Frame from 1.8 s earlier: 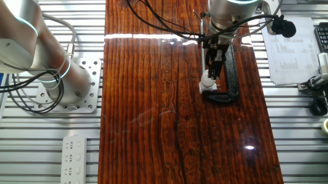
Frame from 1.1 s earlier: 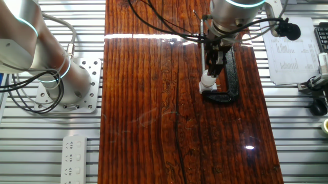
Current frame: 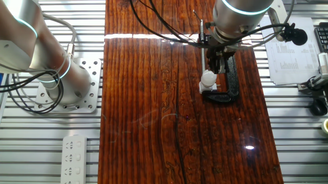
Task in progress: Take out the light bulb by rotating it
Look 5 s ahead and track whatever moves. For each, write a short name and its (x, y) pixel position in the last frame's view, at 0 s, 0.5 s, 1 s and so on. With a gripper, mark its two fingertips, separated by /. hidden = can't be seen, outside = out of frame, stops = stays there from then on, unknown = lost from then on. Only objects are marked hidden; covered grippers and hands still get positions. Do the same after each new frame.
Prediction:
gripper: (211, 68)/(211, 68) (212, 68)/(212, 70) (213, 69)/(214, 74) (213, 67)/(215, 78) (212, 66)/(216, 81) (212, 67)/(216, 83) (208, 66)/(211, 82) stops

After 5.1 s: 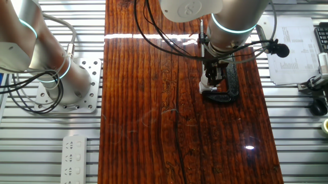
gripper: (207, 71)/(210, 83) (207, 72)/(210, 82) (206, 72)/(211, 82) (205, 72)/(212, 82) (204, 73)/(213, 81) (203, 74)/(214, 80) (203, 75)/(214, 79) stops

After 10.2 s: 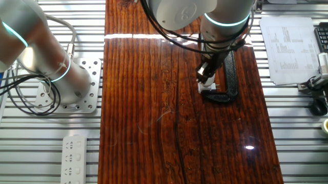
gripper: (205, 81)/(212, 72) (205, 81)/(212, 72) (206, 82)/(212, 72) (206, 81)/(211, 72) (205, 81)/(212, 72) (205, 80)/(213, 72) (205, 81)/(212, 72) (206, 81)/(212, 71) (205, 83)/(216, 67) (206, 81)/(221, 66) (206, 78)/(226, 67)

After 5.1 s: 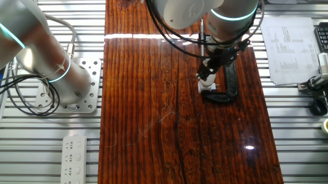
gripper: (207, 78)/(225, 67) (202, 74)/(231, 67) (202, 68)/(232, 73) (206, 63)/(229, 79) (212, 63)/(223, 81) (215, 62)/(220, 83) (214, 61)/(218, 82) (213, 63)/(217, 83) (213, 64)/(214, 83) (213, 67)/(212, 82) (210, 68)/(210, 83)

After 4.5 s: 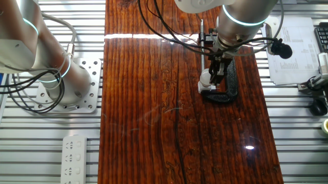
gripper: (213, 67)/(212, 82) (210, 68)/(210, 83) (210, 68)/(210, 83) (210, 68)/(210, 83) (210, 70)/(210, 81) (209, 70)/(210, 81) (209, 70)/(211, 81) (207, 71)/(212, 81) (206, 71)/(213, 81) (205, 72)/(214, 80) (204, 73)/(215, 79)

